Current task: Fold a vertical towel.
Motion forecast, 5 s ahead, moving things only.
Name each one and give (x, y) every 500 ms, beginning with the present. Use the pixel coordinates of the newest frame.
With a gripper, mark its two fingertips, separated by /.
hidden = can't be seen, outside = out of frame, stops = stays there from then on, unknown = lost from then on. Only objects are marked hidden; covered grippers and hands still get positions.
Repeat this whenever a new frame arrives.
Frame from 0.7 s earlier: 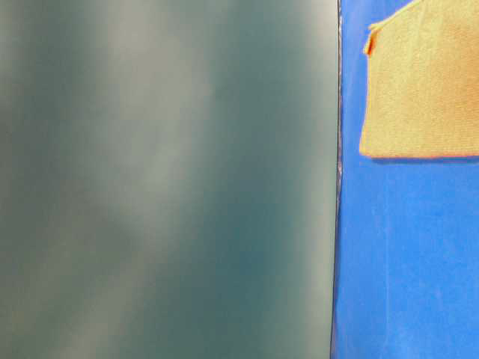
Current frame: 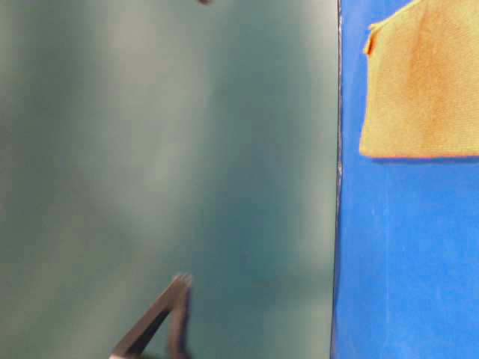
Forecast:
orange towel: (425, 82) (425, 82) (425, 82) (425, 82) (417, 82) (403, 84) (397, 82) (422, 74) (442, 74) stops
left gripper: (188, 277)/(180, 275) (292, 200)/(284, 198) (364, 153)/(357, 152) (377, 154)/(372, 151) (360, 155)/(355, 152) (335, 156)/(330, 154) (345, 154)/(339, 151) (415, 146)/(406, 143) (468, 142)/(459, 139) (466, 154)/(444, 151) (444, 176)/(399, 171)
right gripper: outside outside (373, 39)/(370, 44) (378, 38)/(375, 43) (356, 42)/(353, 47) (322, 46)/(318, 50) (321, 23)/(317, 27) outside outside outside outside

